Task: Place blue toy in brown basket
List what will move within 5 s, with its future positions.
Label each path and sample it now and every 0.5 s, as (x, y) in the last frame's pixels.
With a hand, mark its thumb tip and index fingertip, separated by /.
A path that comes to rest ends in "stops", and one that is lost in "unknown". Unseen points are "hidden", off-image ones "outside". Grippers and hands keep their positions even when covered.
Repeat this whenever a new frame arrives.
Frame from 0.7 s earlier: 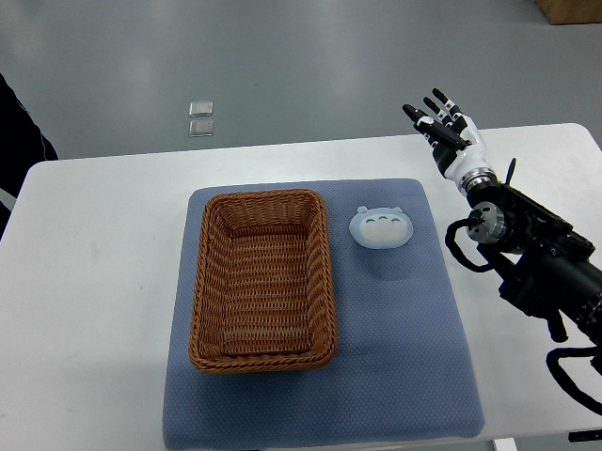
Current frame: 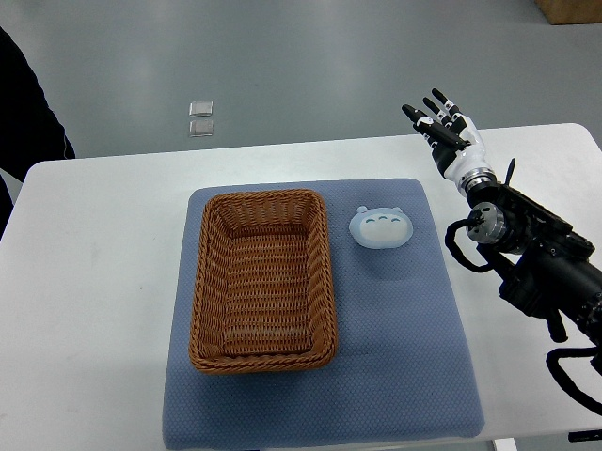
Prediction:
light blue plush toy: (381, 228) (381, 228) (381, 228) (381, 228) (381, 228) (381, 228) (380, 229) (378, 220) (376, 193) (307, 172) (277, 232)
white and black robot hand: (417, 123)/(404, 107) (423, 117)/(409, 101) (413, 99)/(416, 85) (387, 111)/(392, 80) (388, 189)/(353, 132) (405, 237)/(361, 190) (400, 247)/(362, 207) (387, 234)/(358, 205) (380, 198)/(362, 176) (314, 179)/(292, 153) (286, 236)/(262, 206)

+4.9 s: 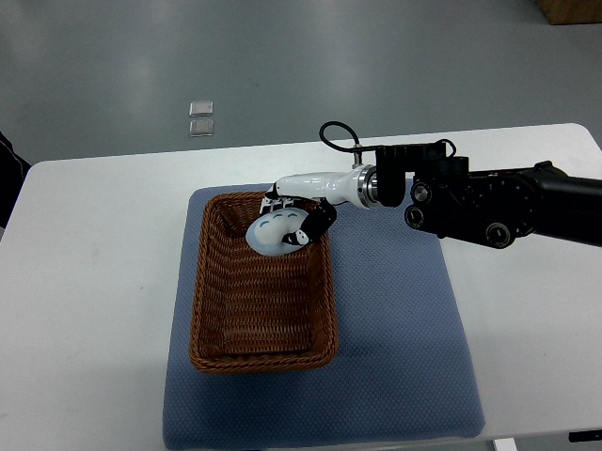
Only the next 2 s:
white and black robot hand: (284, 240)/(262, 212) (293, 218)/(264, 176) (302, 195)/(268, 139) (357, 105)/(376, 89) (411, 109)/(399, 100)

